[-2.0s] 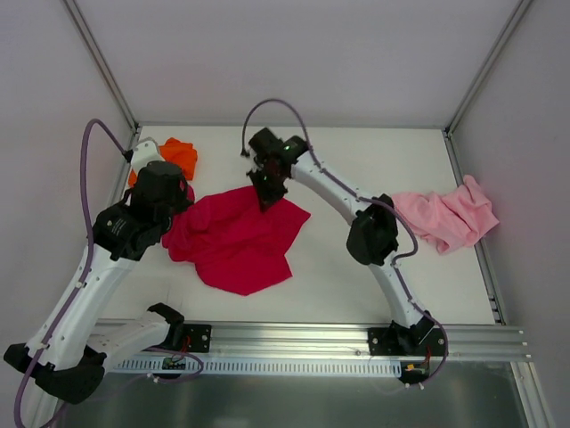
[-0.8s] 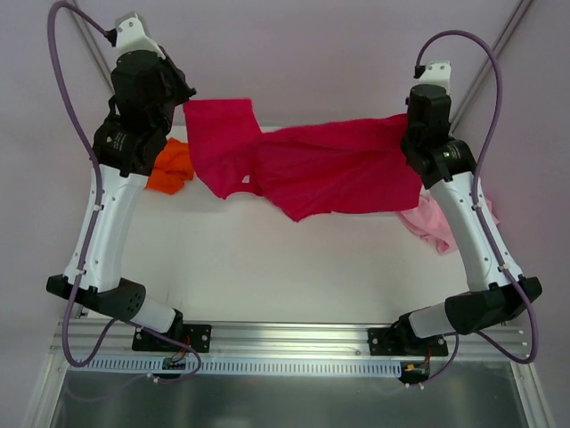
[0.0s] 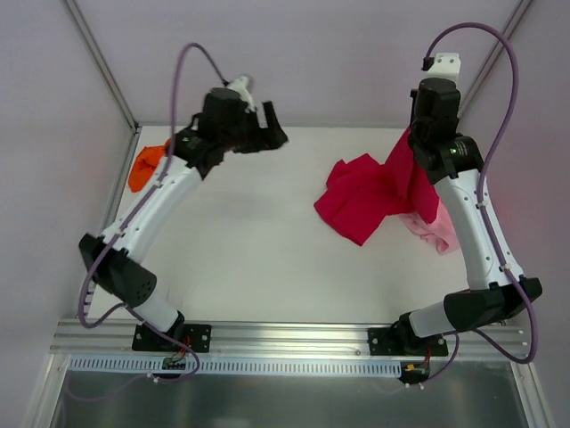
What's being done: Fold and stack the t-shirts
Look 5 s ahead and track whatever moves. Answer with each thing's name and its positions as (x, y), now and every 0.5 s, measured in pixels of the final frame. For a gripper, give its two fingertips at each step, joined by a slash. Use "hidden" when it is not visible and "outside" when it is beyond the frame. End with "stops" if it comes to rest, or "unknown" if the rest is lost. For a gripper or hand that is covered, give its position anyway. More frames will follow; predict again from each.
crimson t-shirt: (381, 189) (379, 190) (376, 193) (376, 193) (376, 193) (376, 195) (376, 195) (376, 195) (373, 195) (334, 183) (300, 170)
robot's left gripper: (262, 142)/(288, 139) (316, 196)/(333, 199) (339, 221)/(355, 224) (334, 220)/(351, 223) (329, 224)/(344, 227) (328, 224)/(343, 227) (331, 220)/(343, 222) (332, 219)/(342, 221) (332, 218)/(333, 218) (272, 118)/(273, 118) (215, 102)/(216, 102)
robot's right gripper: (434, 111)/(434, 111) (419, 121)/(419, 121) (391, 132)/(391, 132) (391, 138)/(392, 138) (394, 139)/(394, 139) (390, 147)/(390, 147) (388, 149)/(389, 149) (389, 150)/(389, 150) (390, 149)/(390, 149) (380, 142)/(381, 142) (387, 123)/(387, 123)

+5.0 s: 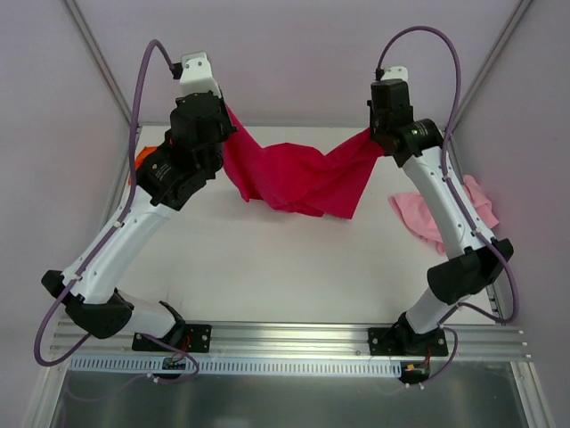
crimson t-shirt: (299, 171) (308, 155) (325, 150) (309, 160) (291, 172) (291, 184) (307, 179) (308, 140) (305, 180) (293, 205) (299, 181)
robot's left gripper: (216, 103)/(217, 103) (221, 81)/(222, 81) (193, 119)/(194, 119) (183, 103)/(184, 103) (168, 107)/(168, 106) (164, 124)/(165, 124) (234, 105)/(235, 105) (224, 63)/(225, 63) (189, 130)/(190, 130) (168, 132)/(169, 132) (261, 100)/(262, 100)
robot's right gripper: (386, 127)/(386, 127) (411, 85)/(411, 85) (459, 111)/(460, 111) (421, 133)/(421, 133) (422, 141)/(422, 141) (411, 171)/(411, 171) (381, 108)/(381, 108) (412, 93)/(412, 93) (428, 146)/(428, 146) (410, 169)/(410, 169) (373, 109)/(373, 109)

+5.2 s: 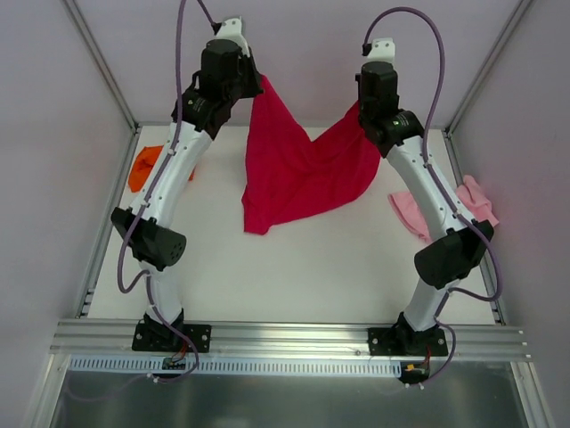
crimson t-shirt: (305, 165) (299, 182) (294, 199) (290, 213) (293, 204) (296, 195) (283, 221) (289, 244) (292, 241) (300, 229) (293, 215)
robot's left gripper: (260, 77)/(261, 77) (207, 68)/(208, 68) (130, 87)/(131, 87) (128, 87)/(129, 88) (132, 82)/(133, 83) (165, 92)/(166, 93) (148, 134)/(148, 135) (155, 175)/(156, 175) (206, 146)/(207, 146) (225, 132)/(226, 132) (219, 119)/(220, 119)
robot's right gripper: (379, 93)/(379, 93) (419, 84)/(419, 84) (494, 124)/(495, 124) (510, 133)/(510, 133) (500, 133)/(500, 133) (471, 135)/(471, 135) (450, 166)/(450, 166) (428, 184)/(428, 184) (386, 184)/(386, 184) (376, 156)/(376, 156) (368, 121)/(369, 121)

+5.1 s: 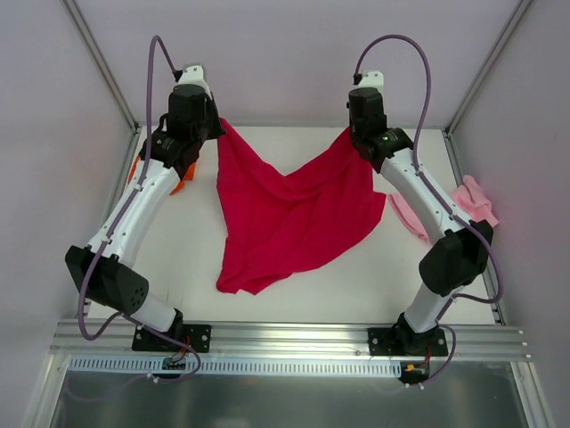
crimson t-shirt: (292, 213) (292, 195) (291, 177) (292, 158) (294, 173) (286, 247) (303, 259) (311, 236) (305, 222) (303, 220) (294, 206)
robot's left gripper: (217, 119)/(218, 119) (204, 78)/(205, 78) (193, 67)/(194, 67) (198, 61)/(199, 60) (182, 123)/(183, 123) (130, 203)/(130, 205) (139, 148)/(140, 149) (224, 127)/(225, 127) (225, 119)/(226, 119) (235, 108)/(236, 108) (108, 169)/(109, 171)
robot's right gripper: (367, 122)/(367, 122) (370, 131)/(370, 131) (383, 123)/(383, 123) (399, 109)/(399, 109) (420, 118)/(420, 118) (461, 179)/(461, 179) (482, 167)/(482, 167) (405, 156)/(405, 156) (374, 163)/(374, 163) (372, 156)/(372, 156) (505, 165)/(505, 165)

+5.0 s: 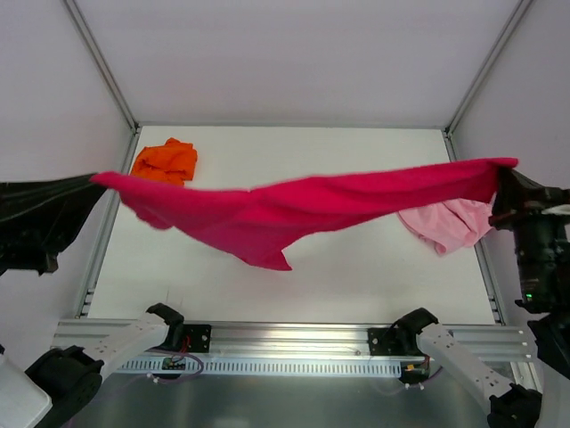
crimson t-shirt: (294, 206) (342, 261) (297, 289) (292, 277) (312, 248) (307, 241) (300, 230) stops
robot's left gripper: (108, 170)/(109, 171) (147, 215)/(147, 217) (126, 271)/(126, 273) (170, 181)/(171, 183) (235, 130)/(236, 130) (233, 118)/(234, 118) (228, 109)/(229, 109) (220, 114)/(221, 113) (221, 125)/(221, 125) (221, 123)/(222, 123) (215, 126)/(215, 126)
robot's right gripper: (506, 165)/(506, 165) (542, 172)/(542, 172) (457, 160)/(457, 160) (451, 167)/(451, 167) (412, 172)/(412, 172) (362, 158)/(362, 158) (375, 125)/(375, 125) (382, 137)/(382, 137) (358, 142)/(378, 141) (368, 153)/(376, 155) (354, 161)/(363, 164)

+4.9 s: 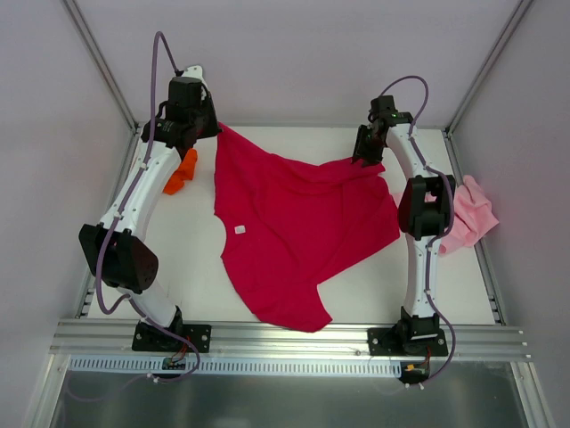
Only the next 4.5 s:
robot's left gripper: (216, 125)/(217, 125) (215, 129)/(216, 129) (222, 134)/(223, 134) (222, 142)/(223, 142) (222, 144)/(223, 144) stops
robot's right gripper: (353, 163)/(362, 165) (372, 157)/(385, 158) (376, 154)/(393, 155) (376, 157)/(393, 160) (364, 153)/(379, 156) (361, 155)/(376, 159) (367, 159)/(384, 162) (369, 161)/(384, 164) (372, 164)/(372, 164) (368, 153)/(368, 153)

